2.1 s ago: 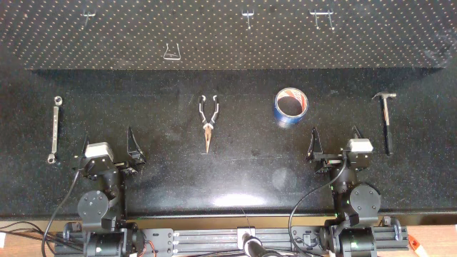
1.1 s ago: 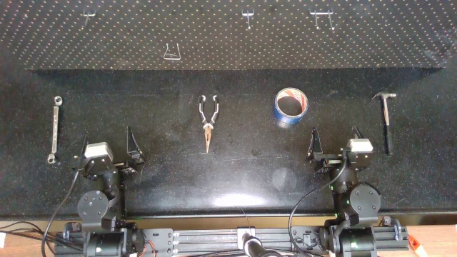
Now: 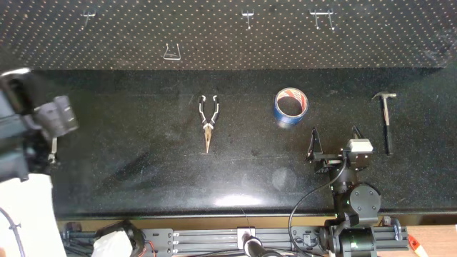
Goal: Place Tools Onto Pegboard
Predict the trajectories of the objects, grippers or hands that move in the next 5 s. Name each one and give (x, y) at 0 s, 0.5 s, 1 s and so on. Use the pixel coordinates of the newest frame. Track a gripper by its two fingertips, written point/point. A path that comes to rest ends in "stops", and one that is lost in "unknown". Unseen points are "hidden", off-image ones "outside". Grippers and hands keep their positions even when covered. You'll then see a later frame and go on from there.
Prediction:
silver ring wrench: (55, 130) (55, 130) (55, 130) (55, 130) (55, 130) (55, 130) (55, 130) (51, 130) (53, 130) (28, 95) (81, 80)
left gripper: (36, 123)/(74, 111) (9, 161)/(45, 157) (26, 140)/(59, 138) (37, 135)/(67, 135) (47, 133)/(71, 133) (52, 133)/(63, 133) (53, 133)/(59, 133) (49, 132)/(55, 132) (50, 132)/(56, 132) (25, 105)/(33, 104) (80, 91)/(87, 89)

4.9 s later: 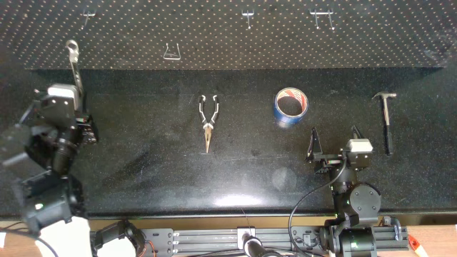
silver ring wrench: (79, 82) (92, 70) (85, 66) (94, 64) (89, 65) (89, 65) (91, 59) (92, 52) (100, 41) stops
left gripper: (77, 94)/(84, 93) (90, 76)/(96, 76) (84, 71)/(90, 70) (92, 69)/(98, 68) (87, 69)/(93, 68) (87, 70)/(93, 69) (88, 64)/(95, 64) (90, 59)/(96, 59) (88, 97)/(124, 95) (108, 146)/(149, 152) (121, 153)/(161, 165)

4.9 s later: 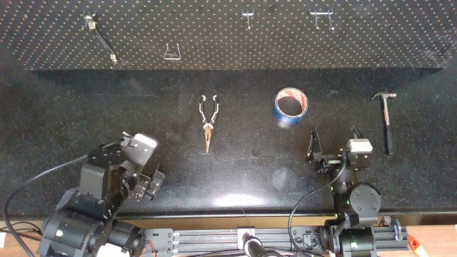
left gripper: (121, 153)/(161, 165) (121, 152)/(161, 164) (170, 145)/(207, 154) (184, 141)/(219, 140) (187, 126)/(219, 126) (192, 118)/(223, 118) (194, 118)/(224, 118) (198, 118)/(228, 119) (197, 117)/(226, 117) (197, 117)/(226, 117) (199, 117)/(221, 117)

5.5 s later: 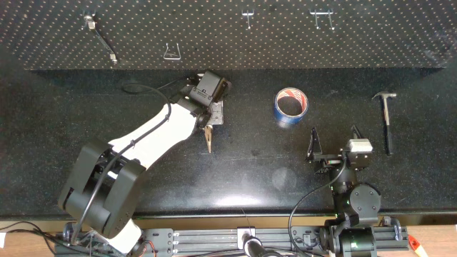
needle-nose pliers: (207, 121) (207, 121) (206, 123) (189, 117) (145, 59) (159, 40) (167, 30) (169, 29) hidden hidden (170, 48)
left gripper: (201, 116)/(215, 116) (201, 116)/(214, 116) (200, 118)/(213, 118) (184, 110)/(198, 110) (139, 51)/(157, 48) (153, 30)/(169, 28) (162, 19)/(177, 18) (164, 16)/(180, 15) (160, 16)/(190, 18) (130, 53)/(171, 53) (83, 112)/(130, 109)

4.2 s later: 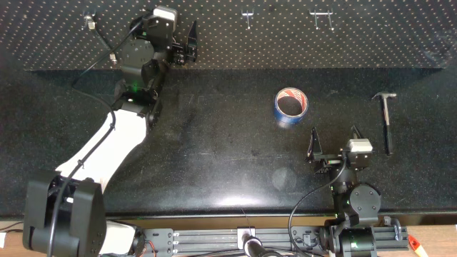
blue tape roll: (291, 106) (291, 106) (291, 106) (291, 106) (291, 106) (291, 106) (291, 106) (291, 106) (290, 107) (291, 102) (286, 58)
left gripper: (157, 17)/(196, 19) (111, 77)/(154, 76) (74, 128)/(121, 124) (78, 141)/(122, 134) (94, 132)/(135, 124) (100, 131)/(142, 128) stops
right gripper: (314, 127)/(354, 126) (314, 127)/(354, 126) (314, 127)/(354, 126) (314, 127)/(354, 126) (314, 127)/(354, 126) (314, 127)/(354, 126) (308, 118)/(348, 116) (286, 108)/(323, 105) (265, 113)/(289, 110) (274, 105)/(280, 104) (268, 65)/(273, 63)

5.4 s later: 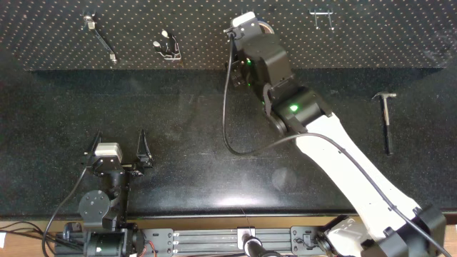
blue tape roll: (256, 37) (248, 27) stops
right gripper: (236, 47)/(241, 44) (211, 57)/(244, 43) (374, 112)/(404, 117) (377, 122)/(406, 121) (373, 124)/(398, 121) (378, 124)/(394, 121) (380, 123)/(392, 122) stops

